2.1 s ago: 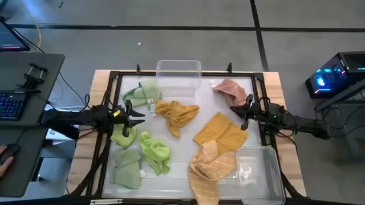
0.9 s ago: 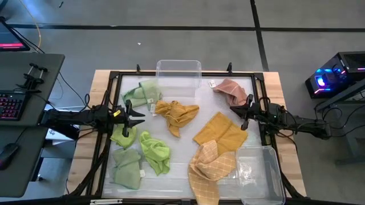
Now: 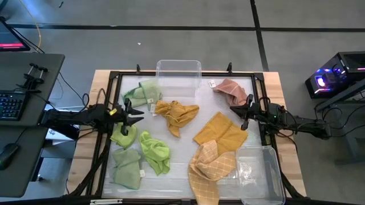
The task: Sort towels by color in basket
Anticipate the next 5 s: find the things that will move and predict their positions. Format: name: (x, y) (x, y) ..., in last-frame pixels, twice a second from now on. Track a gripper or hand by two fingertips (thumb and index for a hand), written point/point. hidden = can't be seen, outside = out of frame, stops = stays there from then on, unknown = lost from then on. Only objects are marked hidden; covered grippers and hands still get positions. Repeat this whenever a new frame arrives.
dark mustard towel: (177, 116) (177, 116) (178, 116) (180, 117) (186, 117) (185, 89) (182, 69) (179, 77) stops
robot's left gripper: (144, 114)/(144, 118) (151, 109)/(152, 113) (168, 107)/(171, 114) (179, 112)/(181, 117) (187, 112)/(187, 113) (181, 62)/(181, 63) (179, 64)/(180, 69) (174, 64)/(176, 71) (165, 93)/(166, 99) (161, 137)/(161, 141) (160, 150)/(159, 156)

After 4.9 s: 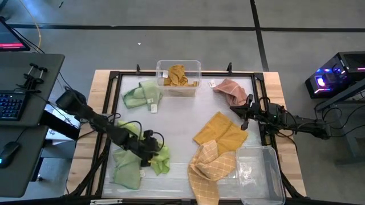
lime green towel: (156, 153) (169, 148) (184, 128) (191, 118) (191, 121) (196, 128) (210, 136) (238, 160) (251, 172) stops
robot's left gripper: (159, 148)/(158, 154) (168, 152)/(168, 153) (187, 123)/(187, 123) (191, 117)/(191, 117) (191, 122)/(191, 122) (191, 126)/(191, 126) (185, 126)/(184, 131) (182, 130)/(182, 135) stops
robot's right gripper: (230, 107)/(230, 107) (230, 107)/(230, 107) (236, 102)/(236, 102) (231, 112)/(229, 108) (203, 129)/(201, 117) (187, 129)/(187, 121) (207, 133)/(208, 132) (245, 160)/(245, 160) (260, 170)/(263, 167) (262, 168)/(267, 163) (227, 137)/(231, 130)

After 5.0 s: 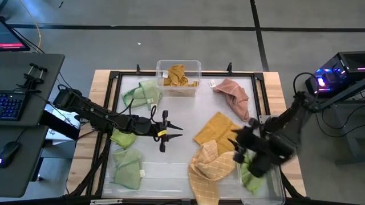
golden yellow towel: (221, 134) (221, 134) (221, 134) (212, 130) (196, 122) (195, 122) (195, 123) (198, 124) (196, 114) (188, 97) (181, 80)
light orange checkered towel: (209, 171) (209, 171) (209, 171) (206, 170) (196, 161) stops
robot's left gripper: (183, 130)/(183, 134) (181, 126)/(181, 130) (178, 122)/(178, 126) (178, 126)/(179, 130) (174, 125)/(174, 128) (174, 131)/(175, 134) (194, 130)/(194, 134) (202, 120)/(203, 129) (198, 115)/(199, 123) (191, 122)/(191, 123) (184, 89)/(184, 89)
robot's right gripper: (227, 137)/(231, 130) (207, 136)/(209, 130) (200, 137)/(202, 131) (193, 136)/(194, 132) (179, 124)/(180, 124) (196, 118)/(196, 118) (197, 122)/(198, 121) (206, 115)/(209, 111) (211, 124)/(213, 119) (211, 141)/(213, 136) (211, 139)/(213, 134)

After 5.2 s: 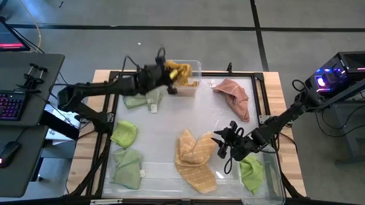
light orange checkered towel: (195, 161) (195, 161) (195, 161) (195, 161) (194, 161) (186, 147) (181, 146) (181, 141) (181, 113) (182, 80) (187, 60)
robot's left gripper: (180, 69)/(180, 69) (179, 69)/(180, 72) (173, 75)/(175, 81) (171, 104)/(172, 109) (167, 120)/(168, 125) (166, 129)/(167, 134) (180, 141)/(179, 146) (180, 132)/(179, 139) (177, 133)/(177, 133) (177, 74)/(178, 74) (175, 40)/(176, 40)
robot's right gripper: (211, 138)/(213, 133) (211, 138)/(214, 133) (211, 133)/(214, 128) (195, 147)/(195, 140) (193, 155)/(192, 148) (189, 138)/(190, 137) (180, 137)/(181, 135) (185, 143)/(186, 138) (191, 153)/(192, 147) (196, 150)/(199, 145) (195, 143)/(198, 138)

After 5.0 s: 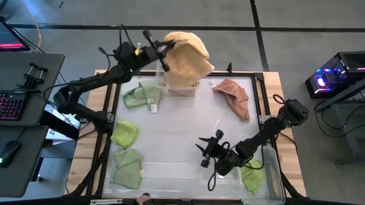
light orange checkered towel: (187, 60) (185, 67) (179, 70) (181, 70) (184, 70) (186, 70) (185, 71) (184, 71) (182, 71) stops
hand on the left: (149, 200)/(147, 195) (151, 194)/(146, 187) (148, 196)/(145, 189) (151, 204)/(148, 200) outside outside (156, 204)/(153, 200) outside outside outside outside
robot's left gripper: (175, 40)/(176, 40) (182, 51)/(182, 51) (173, 65)/(173, 66) (174, 65)/(176, 69) (160, 64)/(161, 65) (177, 80)/(177, 80) (175, 76)/(175, 77) (168, 82)/(168, 82) (156, 82)/(156, 82) (159, 79)/(159, 79) (165, 78)/(165, 78)
robot's right gripper: (195, 143)/(198, 138) (195, 144)/(197, 139) (195, 144)/(197, 139) (194, 141)/(197, 136) (194, 141)/(197, 136) (194, 141)/(197, 136) (194, 131)/(197, 127) (210, 83)/(214, 80) (201, 70)/(205, 68) (181, 74)/(184, 71) (189, 80)/(191, 76)

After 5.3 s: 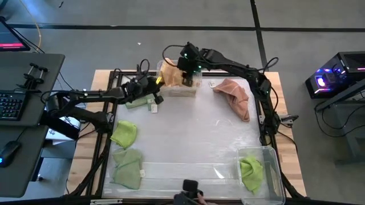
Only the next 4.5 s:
robot's left gripper: (165, 83)/(165, 83) (165, 91)/(165, 91) (161, 78)/(161, 78) (168, 72)/(168, 72) (173, 71)/(173, 71) (165, 86)/(165, 86) (161, 102)/(161, 102) (169, 87)/(169, 87) (167, 98)/(167, 98) (146, 100)/(147, 100)
robot's right gripper: (181, 75)/(182, 71) (179, 82)/(180, 78) (189, 80)/(190, 75) (199, 105)/(200, 100) (199, 112)/(200, 107) (199, 109)/(200, 104) (193, 101)/(194, 95) (192, 89)/(194, 81) (195, 91)/(198, 84) (190, 123)/(191, 114)

